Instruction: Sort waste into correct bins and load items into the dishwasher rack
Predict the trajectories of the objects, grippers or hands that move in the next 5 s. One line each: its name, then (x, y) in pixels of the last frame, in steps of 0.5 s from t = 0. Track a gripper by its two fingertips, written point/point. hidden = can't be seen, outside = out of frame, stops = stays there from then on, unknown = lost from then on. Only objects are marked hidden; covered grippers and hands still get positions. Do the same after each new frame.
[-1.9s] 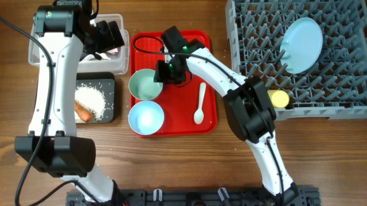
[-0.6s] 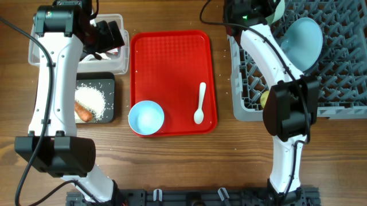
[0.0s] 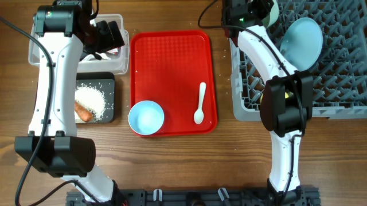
pale green bowl: (268, 13) (251, 27) (250, 36) (249, 37) (249, 37) (249, 37) hidden (249, 37) stops
light blue bowl: (146, 117) (146, 117) (146, 117) (145, 117) (148, 113) (169, 93) hidden hidden (287, 55) (285, 68) (266, 74)
robot's right gripper: (272, 2)/(272, 2) (240, 13)/outside (213, 25)/(237, 8) (155, 106)/(175, 103) (160, 118)/(161, 118) (229, 65)/(230, 65) (294, 52)/(295, 51) (287, 55)/(287, 55) (292, 48)/(292, 48) (287, 60)/(287, 60) (271, 65)/(273, 61)

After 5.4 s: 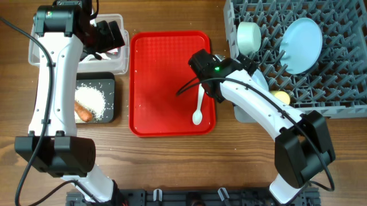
white plastic spoon: (199, 104) (199, 104) (199, 104) (201, 101) (204, 92) (217, 82) (263, 68) (270, 66) stops
robot's right gripper: (241, 88)/(255, 64) (171, 77)/(194, 59) (186, 100)/(204, 101) (197, 104)/(203, 103) (200, 103)/(202, 103) (227, 65)/(228, 65) (282, 43)/(288, 43) (266, 52)/(295, 50) (292, 37)/(336, 36) (282, 76)/(321, 76) (265, 106)/(296, 107)

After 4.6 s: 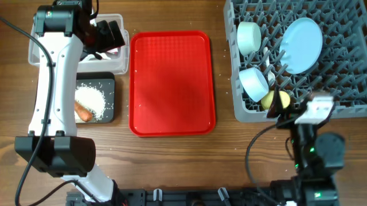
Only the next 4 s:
robot's left gripper: (89, 53)/(119, 43) (89, 53)/(119, 42) (89, 53)/(119, 42) (88, 50)/(119, 39) (104, 73)/(131, 67) (96, 109)/(123, 104) (93, 110)/(120, 106) stops
robot's right gripper: (276, 89)/(312, 90) (265, 106)/(295, 107) stops

